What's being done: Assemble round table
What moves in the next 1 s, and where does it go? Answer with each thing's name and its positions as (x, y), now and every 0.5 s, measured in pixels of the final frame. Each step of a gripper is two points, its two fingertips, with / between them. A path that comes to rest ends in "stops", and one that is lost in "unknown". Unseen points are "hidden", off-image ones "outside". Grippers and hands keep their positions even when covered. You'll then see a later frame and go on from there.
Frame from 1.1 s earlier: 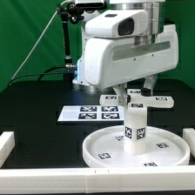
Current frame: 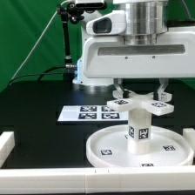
gripper: (129, 101)/(154, 101) (130, 101)/(152, 103) (132, 100)/(150, 104)

